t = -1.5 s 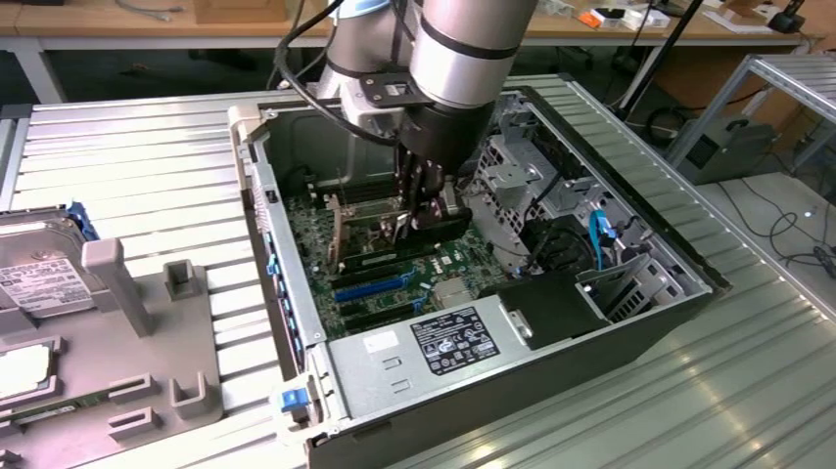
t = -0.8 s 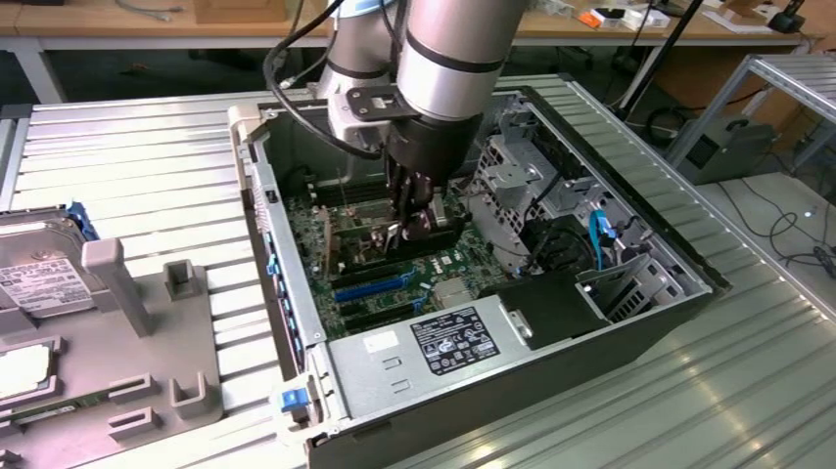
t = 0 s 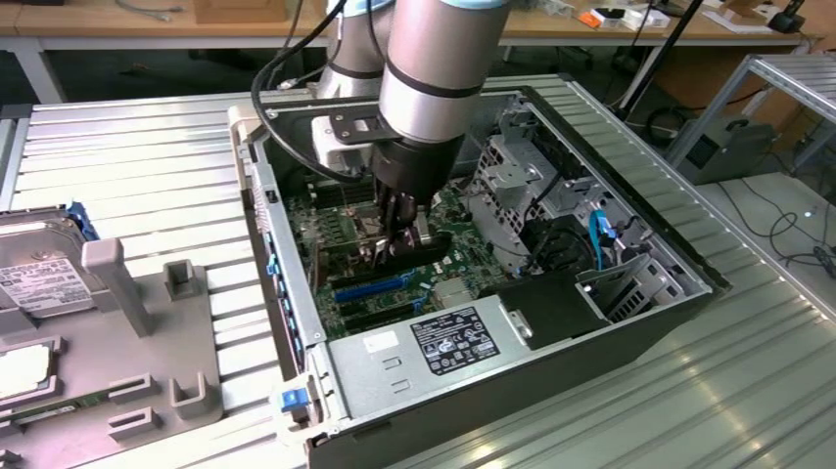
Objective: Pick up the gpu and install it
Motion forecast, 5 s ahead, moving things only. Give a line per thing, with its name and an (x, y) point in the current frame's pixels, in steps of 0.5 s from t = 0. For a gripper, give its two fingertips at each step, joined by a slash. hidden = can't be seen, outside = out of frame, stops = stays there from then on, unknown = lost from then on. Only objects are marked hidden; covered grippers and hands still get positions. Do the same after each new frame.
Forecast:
graphics card: (384, 258) (379, 262) (374, 267) (372, 269) stops
gripper: (387, 244)/(391, 257) (382, 249)/(387, 261) (374, 254)/(379, 267) (373, 257)/(378, 269) (373, 257)/(378, 269) (373, 258)/(378, 270) stops

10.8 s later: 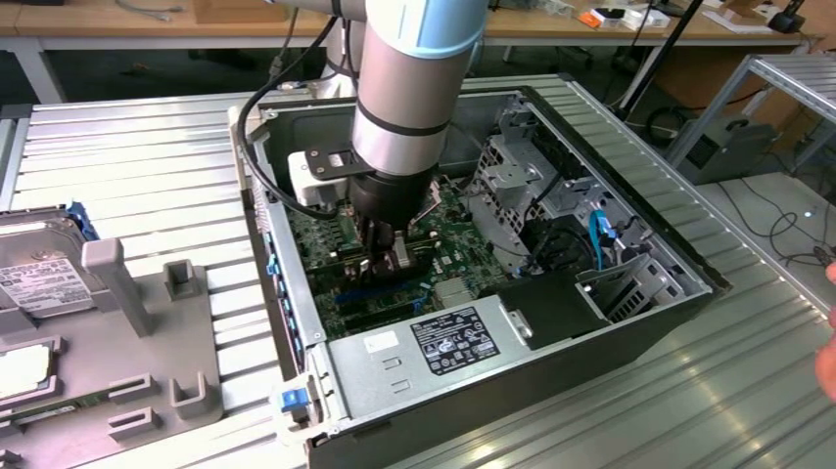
gripper: (368, 264)/(372, 276) (367, 264)/(372, 276) (367, 265)/(372, 277) (367, 266)/(372, 278) (367, 266)/(372, 278) (367, 267)/(372, 279) (367, 269)/(372, 281) (367, 269)/(372, 281) (366, 266)/(373, 283) (368, 250)/(375, 268) (369, 232)/(377, 249)

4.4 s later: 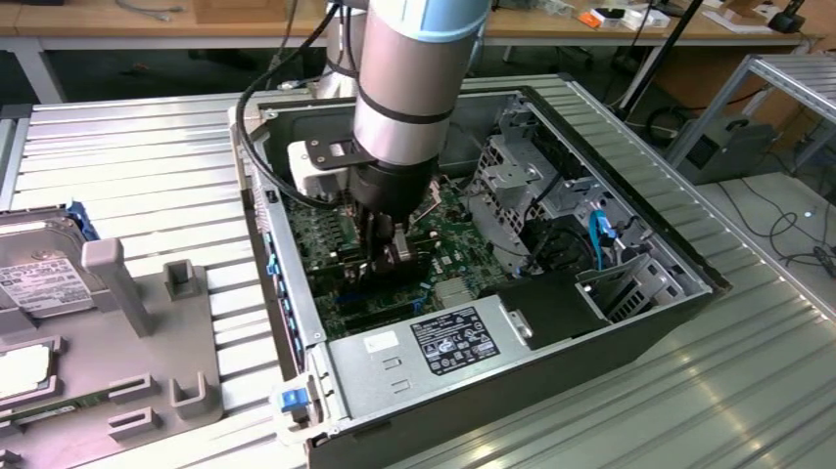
gripper: (368, 253)/(375, 271) (369, 235)/(377, 253) (373, 224)/(373, 225) (381, 223)/(381, 223) (379, 224)/(379, 224) (368, 236)/(368, 236) (360, 245)/(360, 245) (357, 250)/(357, 250) (354, 253)/(354, 254) (352, 257)/(352, 258) (351, 260)/(351, 261)

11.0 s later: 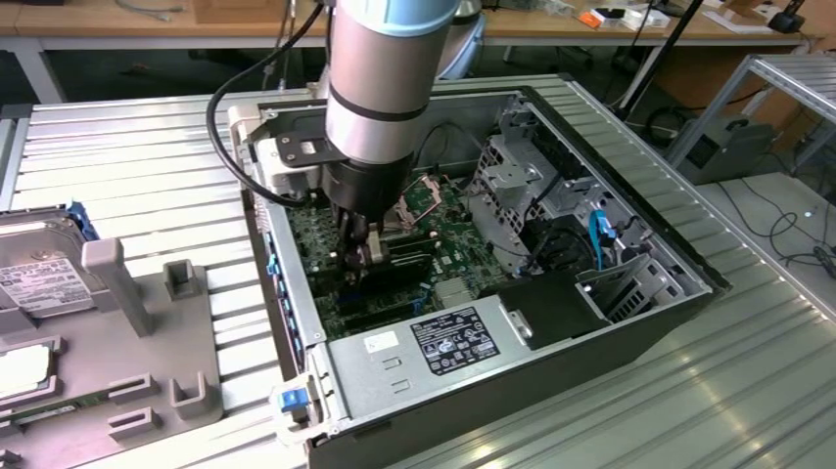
gripper: (348, 270)/(348, 270) (349, 257)/(349, 257) (349, 256)/(350, 256) (352, 255)/(352, 256) (361, 254)/(361, 254) (358, 255)/(358, 255) (345, 258)/(345, 259) (337, 261)/(337, 261) (331, 262)/(331, 263) (326, 263)/(326, 263) (317, 265)/(317, 265)

